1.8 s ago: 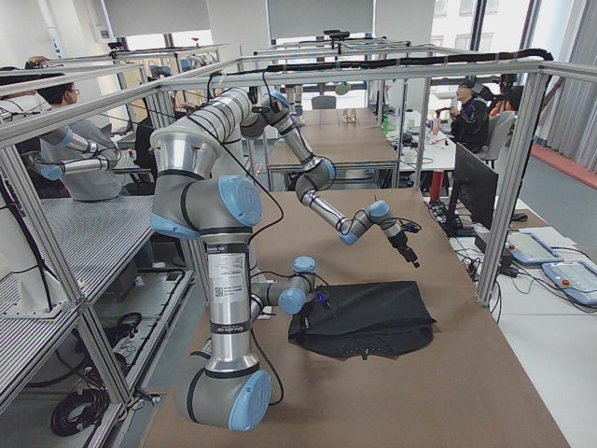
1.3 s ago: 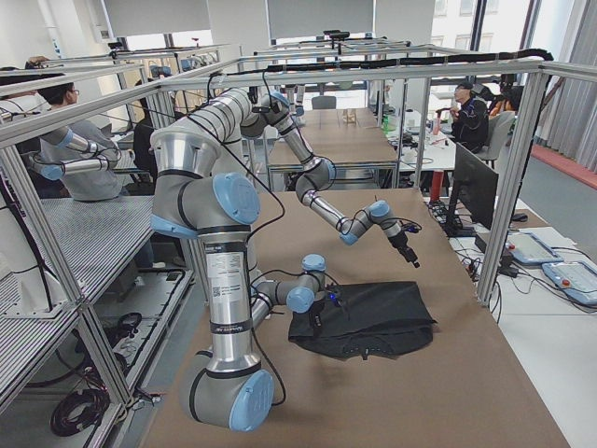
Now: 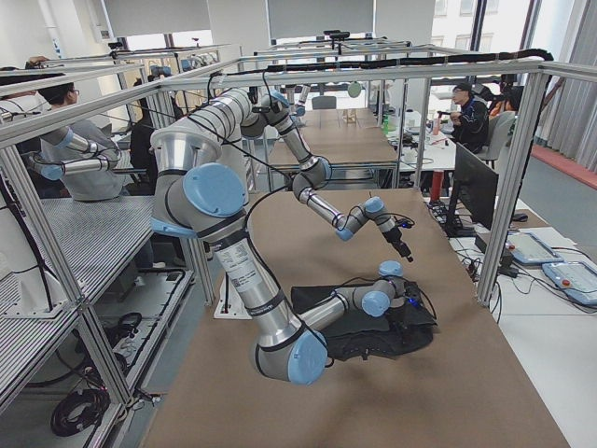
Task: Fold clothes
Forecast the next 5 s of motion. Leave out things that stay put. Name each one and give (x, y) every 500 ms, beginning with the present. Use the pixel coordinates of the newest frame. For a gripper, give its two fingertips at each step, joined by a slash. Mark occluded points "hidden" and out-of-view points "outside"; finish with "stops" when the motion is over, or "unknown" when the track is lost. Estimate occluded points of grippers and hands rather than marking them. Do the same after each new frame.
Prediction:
left gripper: (400, 333)/(406, 329) (364, 335)/(370, 332) (329, 337)/(334, 334) (293, 340)/(298, 336) (288, 340)/(295, 338) (287, 341)/(294, 341) (287, 341)/(294, 344) (290, 343)/(294, 344) (289, 338)/(292, 339) (287, 331)/(290, 332) (285, 324)/(289, 325)
right gripper: (409, 262)/(413, 259) (409, 262)/(413, 259) (409, 262)/(413, 259) (409, 262)/(413, 259) (409, 262)/(413, 259) (409, 262)/(413, 259) (409, 262)/(413, 259) (409, 262)/(413, 259) (393, 260)/(398, 257) (374, 257)/(381, 255) (355, 254)/(363, 253)

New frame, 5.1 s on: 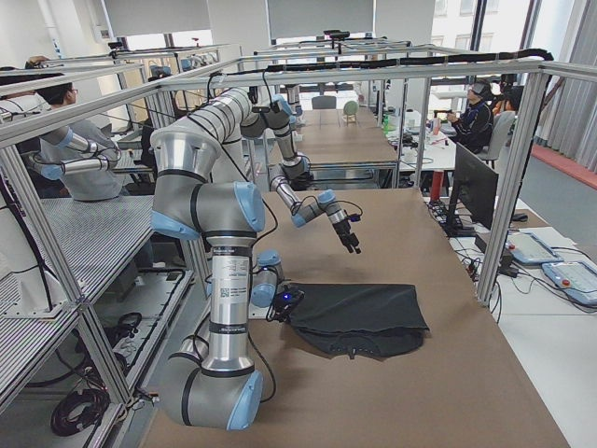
black T-shirt: (355, 317) (355, 318) (354, 318) (354, 318) (354, 318) (354, 318) (354, 318) (356, 317) (358, 316) (365, 316) (373, 317)
left gripper: (285, 322)/(288, 323) (285, 322)/(288, 322) (285, 321)/(288, 322) (285, 322)/(288, 322) (285, 322)/(288, 323) (285, 322)/(288, 323) (285, 323)/(288, 324) (288, 316)/(292, 317) (294, 304)/(298, 305) (325, 300)/(328, 301) (364, 305)/(368, 305)
right gripper: (351, 253)/(359, 252) (320, 263)/(328, 262) (292, 272)/(299, 271) (289, 276)/(296, 275) (286, 281)/(293, 279) (286, 282)/(292, 280) (287, 282)/(291, 281) (293, 276)/(296, 275) (302, 265)/(306, 264) (330, 259)/(334, 258) (365, 257)/(369, 256)

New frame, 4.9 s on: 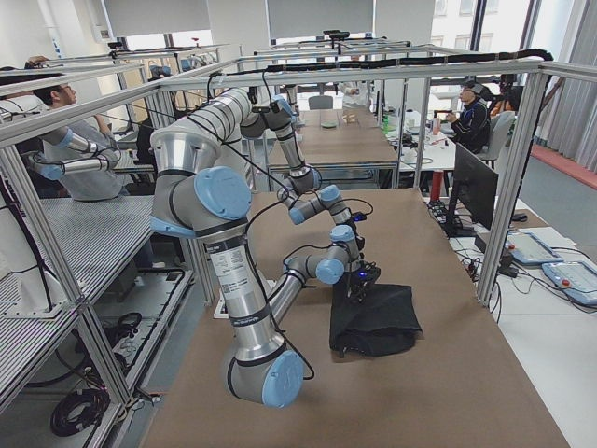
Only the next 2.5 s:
left gripper: (357, 301)/(361, 301) (389, 318)/(393, 318) (421, 336)/(425, 335) (448, 352)/(452, 350) outside outside
right gripper: (360, 257)/(364, 256) (382, 257)/(387, 256) (403, 258)/(409, 256) (420, 254)/(427, 252) (404, 219)/(411, 218) (393, 192)/(398, 192)

